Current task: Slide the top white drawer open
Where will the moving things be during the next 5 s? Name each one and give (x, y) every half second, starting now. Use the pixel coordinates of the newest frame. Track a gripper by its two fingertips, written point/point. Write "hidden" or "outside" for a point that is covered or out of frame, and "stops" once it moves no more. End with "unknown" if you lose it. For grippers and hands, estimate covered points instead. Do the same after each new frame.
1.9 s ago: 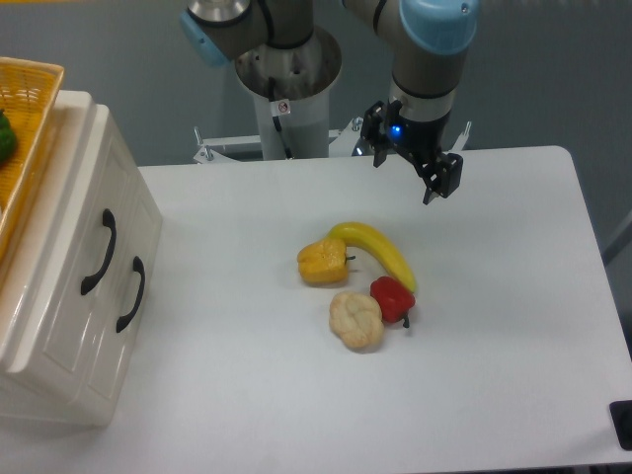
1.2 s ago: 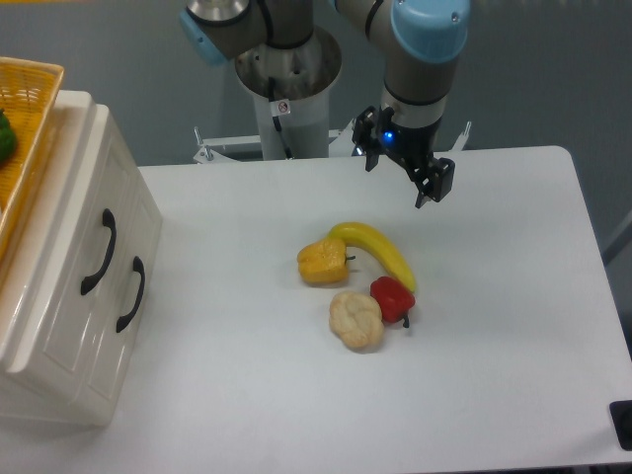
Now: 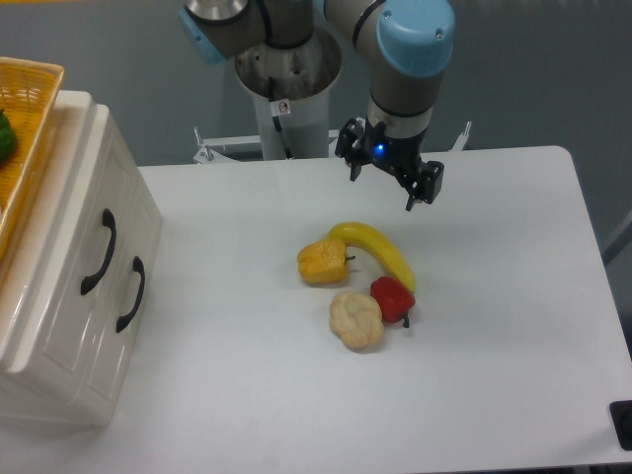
gripper: (408, 204)/(357, 176) (400, 211)/(345, 189) (370, 224)/(313, 209) (331, 235)/(272, 225) (289, 248)/(228, 243) (248, 253)/(185, 243) (214, 257)/(152, 244) (192, 257)/(129, 244) (179, 261)/(118, 248) (176, 261)/(115, 247) (171, 260)/(110, 245)

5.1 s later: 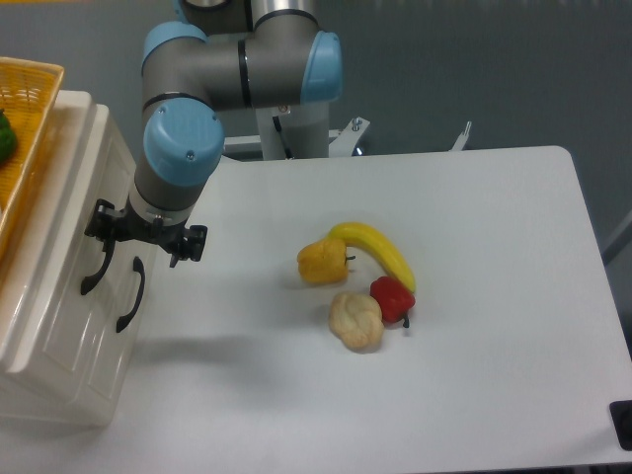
top white drawer: (67, 249) (67, 249) (67, 249) (70, 249) (75, 249) (86, 251) (98, 253) (110, 256) (118, 257) (121, 258) (124, 259)
gripper: (171, 260)/(110, 246) (164, 262)/(104, 247) (165, 263)/(105, 248) (169, 264)/(109, 250) (181, 264)/(121, 252) (205, 262)/(145, 252) (225, 264)/(166, 256) (254, 267)/(194, 262) (275, 267)/(215, 265) (276, 268)/(216, 265) (283, 273)/(224, 269)

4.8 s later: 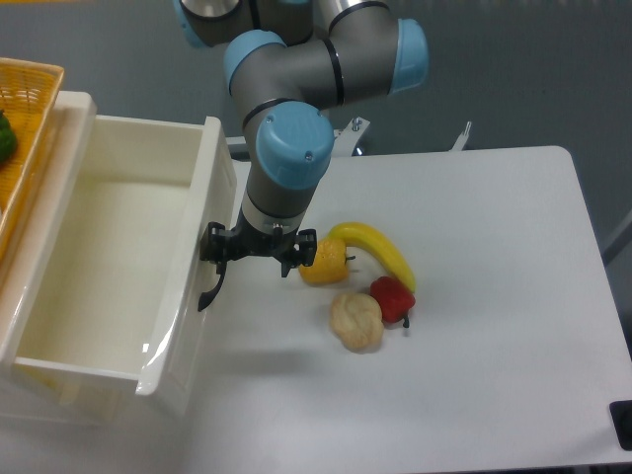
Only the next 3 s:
gripper: (282, 271)/(223, 268) (284, 272)/(225, 269) (278, 272)/(219, 269) (280, 273)/(222, 269) (281, 273)/(223, 269) (287, 275)/(228, 270) (335, 275)/(276, 262)

